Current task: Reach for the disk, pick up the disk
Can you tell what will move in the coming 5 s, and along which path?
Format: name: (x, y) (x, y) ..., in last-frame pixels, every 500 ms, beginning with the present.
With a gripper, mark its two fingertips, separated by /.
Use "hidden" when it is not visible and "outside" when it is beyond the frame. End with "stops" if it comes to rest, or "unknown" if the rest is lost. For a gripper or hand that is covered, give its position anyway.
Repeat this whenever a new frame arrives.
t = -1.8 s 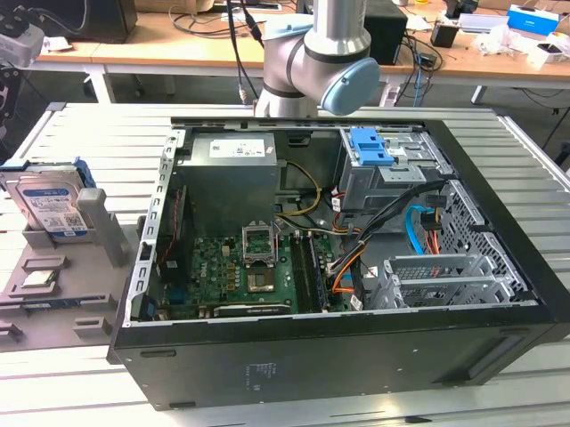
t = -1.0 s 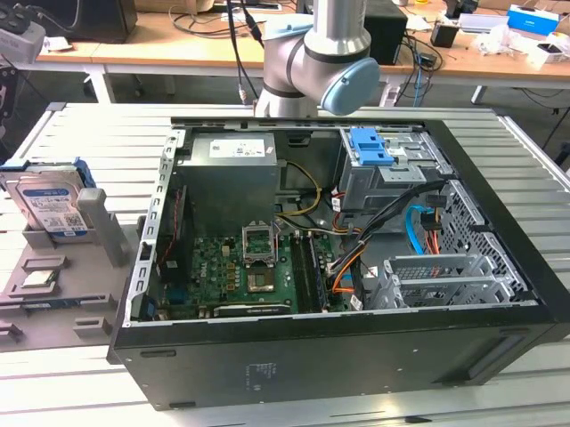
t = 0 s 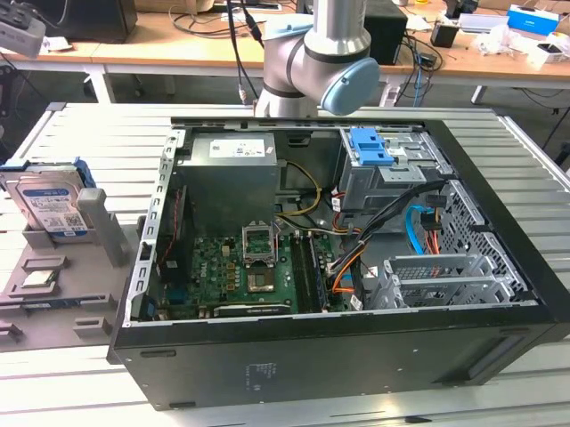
black robot gripper: outside outside outside outside outside outside (0, 167)/(6, 149) (0, 167)/(8, 148) (0, 166)/(11, 145) (0, 164)/(16, 141) (1, 163)/(20, 136)

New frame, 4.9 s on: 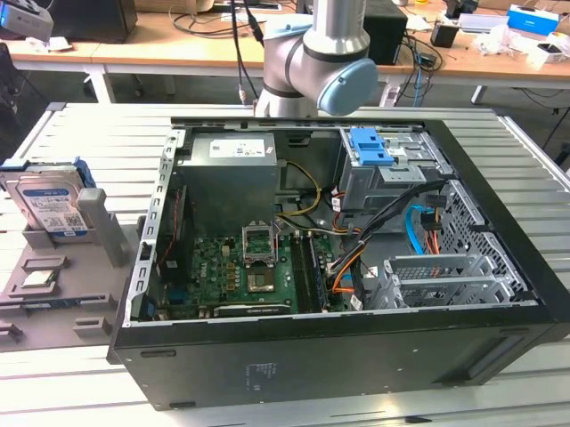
black robot gripper: (1, 163)/(20, 136) (2, 164)/(21, 137) (4, 166)/(22, 139) (7, 171)/(25, 143) (9, 175)/(28, 147) (12, 180)/(31, 151) (14, 183)/(33, 155) (16, 185)/(34, 157) (17, 187)/(36, 159) stops

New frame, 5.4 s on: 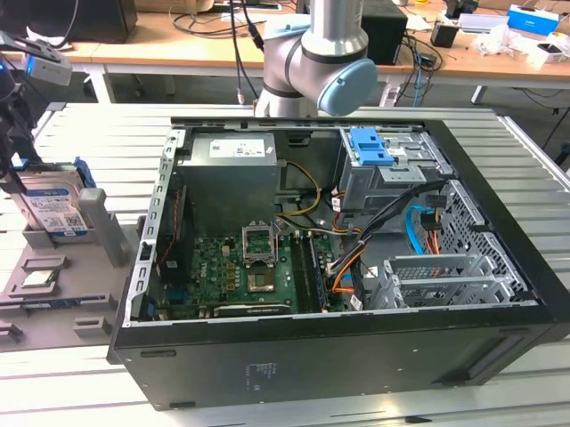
black robot gripper: (20, 192)/(38, 164) (21, 194)/(39, 166) (23, 197)/(41, 168) (24, 200)/(42, 172) (26, 203)/(44, 175) (28, 206)/(45, 178) (30, 203)/(40, 186) (30, 201)/(37, 189) (30, 201)/(37, 189) (29, 199)/(36, 187) (28, 197)/(35, 185)

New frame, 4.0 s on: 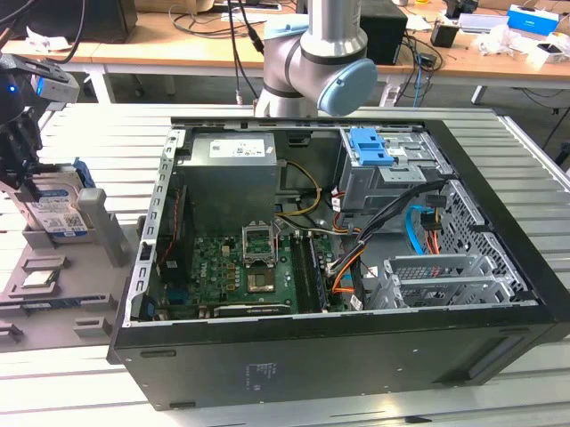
hard disk in blue caddy: (53, 201) (53, 199) (52, 197) (51, 196) (50, 194) (49, 191) (48, 188) (46, 185) (44, 180) (42, 175) (39, 168)
black robot gripper: (30, 201)/(37, 189) (29, 199)/(36, 187) (28, 197)/(35, 185) (27, 195)/(34, 183) (25, 193)/(33, 180) (24, 190)/(31, 178) (22, 187)/(29, 174) (20, 183)/(27, 171) (16, 177)/(24, 165) (13, 171)/(21, 159) (9, 163)/(17, 151)

